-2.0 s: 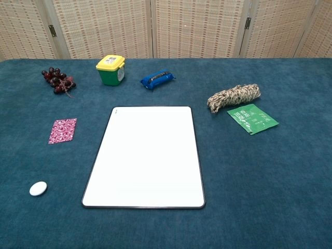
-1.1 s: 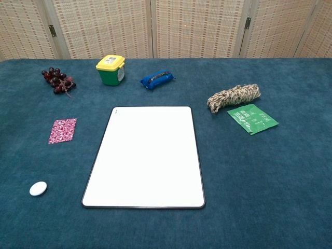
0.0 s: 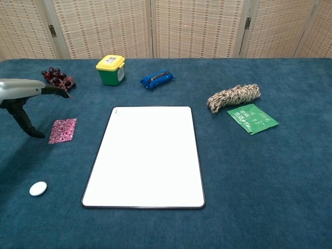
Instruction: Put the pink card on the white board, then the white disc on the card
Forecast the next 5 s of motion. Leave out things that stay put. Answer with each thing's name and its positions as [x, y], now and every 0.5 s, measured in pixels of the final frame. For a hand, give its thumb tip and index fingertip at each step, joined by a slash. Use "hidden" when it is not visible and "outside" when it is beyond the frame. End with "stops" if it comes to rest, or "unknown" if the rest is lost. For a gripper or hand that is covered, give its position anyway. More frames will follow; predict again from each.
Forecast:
pink patterned card: [63, 131] [63, 131] [63, 131] [63, 131] [63, 131] [66, 128] [79, 120] [122, 124] [128, 132] [127, 140] [127, 140]
five-fingered robot hand: [44, 136]/[68, 97] [54, 144]/[73, 114] [55, 146]/[71, 117] [55, 146]/[70, 118] [57, 144]/[71, 119] [61, 140]/[74, 118] [75, 132]/[90, 109] [114, 137]/[134, 113] [114, 141]/[136, 114] [102, 138]/[126, 103] [59, 145]/[85, 119]

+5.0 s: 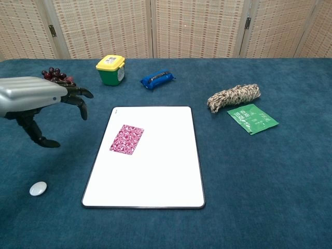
white disc: [38, 188] [38, 188] [38, 188] [38, 188] [38, 190] [44, 175] [76, 141] [114, 126] [129, 130] [132, 134] [133, 136]
five-fingered robot hand: [59, 145]/[85, 119] [30, 179]/[58, 153] [29, 193]/[50, 173] [31, 195]/[48, 178] [32, 197]/[46, 182] [38, 183]/[50, 169] [71, 148]/[81, 135] [110, 132]/[118, 121] [126, 136]/[133, 125] [128, 136]/[136, 121] [88, 108]/[100, 78]

